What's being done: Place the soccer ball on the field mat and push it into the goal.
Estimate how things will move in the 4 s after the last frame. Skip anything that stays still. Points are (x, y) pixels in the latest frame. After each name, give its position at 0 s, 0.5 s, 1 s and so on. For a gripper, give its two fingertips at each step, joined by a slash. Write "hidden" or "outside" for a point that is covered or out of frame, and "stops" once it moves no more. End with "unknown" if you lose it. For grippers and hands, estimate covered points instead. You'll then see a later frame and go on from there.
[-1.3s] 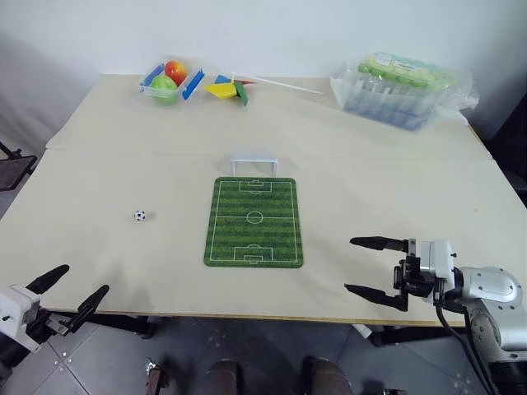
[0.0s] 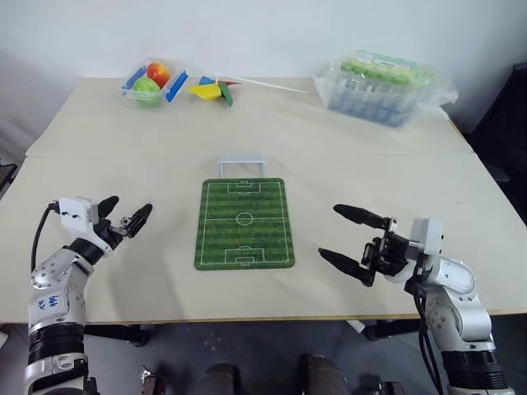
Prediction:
small soccer ball: (126, 221) (144, 217) (167, 211) (237, 241) (257, 248) (254, 247) (254, 248) (257, 241) hidden
left gripper: (118, 197)/(152, 205) (140, 201)/(162, 210) (170, 203)/(179, 212) (243, 234)/(245, 247) (263, 240)/(265, 260) (242, 233)/(246, 261) (233, 250)/(236, 273) (253, 264)/(254, 270) (267, 213)/(268, 217)
right gripper: (333, 207)/(319, 249) (346, 213)/(331, 254) (361, 217)/(345, 258) (369, 251)/(362, 296) (369, 258)/(362, 303) (365, 253)/(357, 297) (362, 247)/(354, 291) (364, 244)/(353, 289) (369, 243)/(352, 285)

